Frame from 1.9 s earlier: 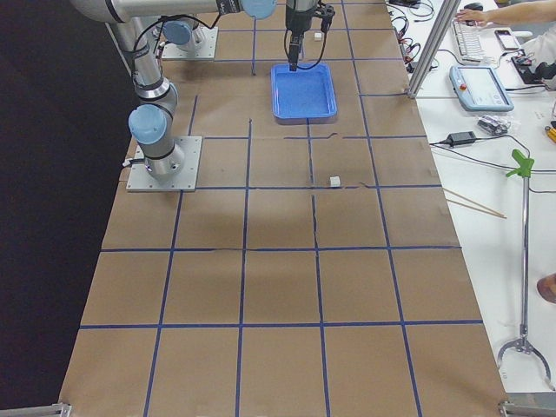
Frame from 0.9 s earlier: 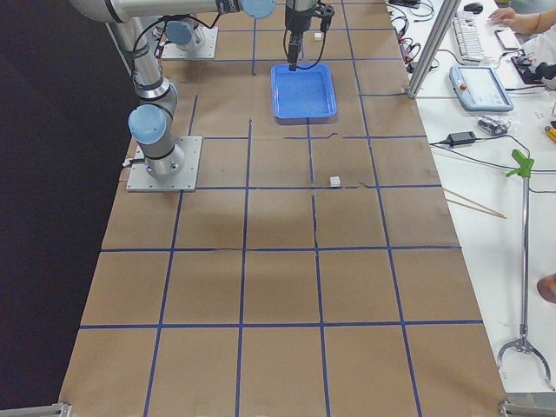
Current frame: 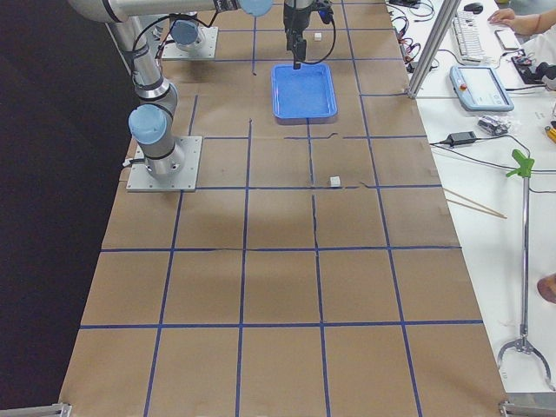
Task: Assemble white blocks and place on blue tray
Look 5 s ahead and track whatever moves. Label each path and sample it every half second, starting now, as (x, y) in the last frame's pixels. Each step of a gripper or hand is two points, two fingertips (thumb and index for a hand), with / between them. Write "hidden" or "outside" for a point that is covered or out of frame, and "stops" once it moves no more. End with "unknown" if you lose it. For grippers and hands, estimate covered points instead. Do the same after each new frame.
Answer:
white block: (318, 36) hidden hidden hidden hidden (321, 43) (311, 67) (304, 79) (299, 88) stops
robot's left gripper: (307, 4)/(309, 14) (313, 19)/(313, 28) (317, 29)/(317, 39) (317, 35)/(316, 42) (319, 35)/(318, 39) (324, 43)/(319, 46) (315, 68)/(308, 69) (306, 84)/(299, 84) (303, 90)/(296, 90) (308, 86)/(293, 87) (310, 60)/(290, 63)
robot's right gripper: (290, 52)/(297, 69) (288, 64)/(309, 77) (299, 94)/(326, 101) (317, 120)/(346, 119) (322, 151)/(348, 151) (321, 172)/(345, 171) (323, 181)/(346, 179) (322, 183)/(345, 182) (321, 184)/(342, 183) (329, 184)/(338, 183) (331, 181)/(340, 180)

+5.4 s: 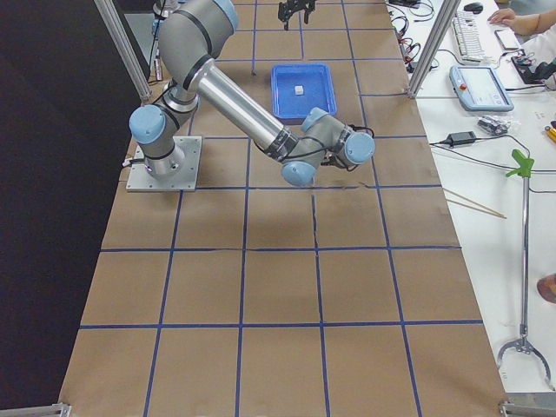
human hand: (495, 23)/(487, 20) (495, 23)/(487, 20) (495, 23)/(487, 20) (501, 29)/(491, 26) (504, 34)/(493, 30) (503, 33)/(492, 31) (501, 33)/(490, 31) (504, 33)/(492, 31) (508, 34)/(494, 30) stops
robot's left gripper: (305, 24)/(288, 30) outside/(289, 6) outside outside stops
robot's right gripper: (330, 161)/(339, 160) (316, 125)/(325, 124) (303, 104)/(312, 104) (300, 95)/(308, 95) (297, 95)/(305, 95) stops

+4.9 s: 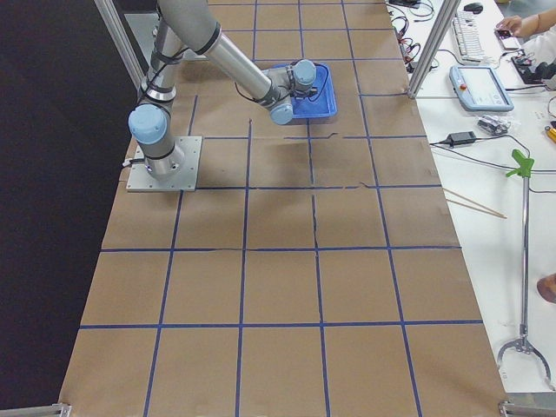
smartphone: (507, 39) (508, 39) (508, 39) (507, 38) (509, 37) (515, 36) (521, 35) stops
human hand: (510, 34)/(495, 30) (508, 34)/(495, 31) (505, 34)/(494, 34) (509, 37)/(494, 36) (514, 35)/(499, 34) (517, 31)/(505, 29) (520, 26)/(511, 23) outside outside outside outside
robot's right gripper: (295, 97)/(303, 97) (295, 97)/(303, 97) (295, 97)/(303, 97) (294, 97)/(303, 97) (292, 95)/(309, 95) (294, 87)/(314, 90) (294, 88)/(314, 96) (295, 91)/(310, 104) (294, 77)/(298, 93) (294, 58)/(293, 75) (293, 57)/(292, 74)

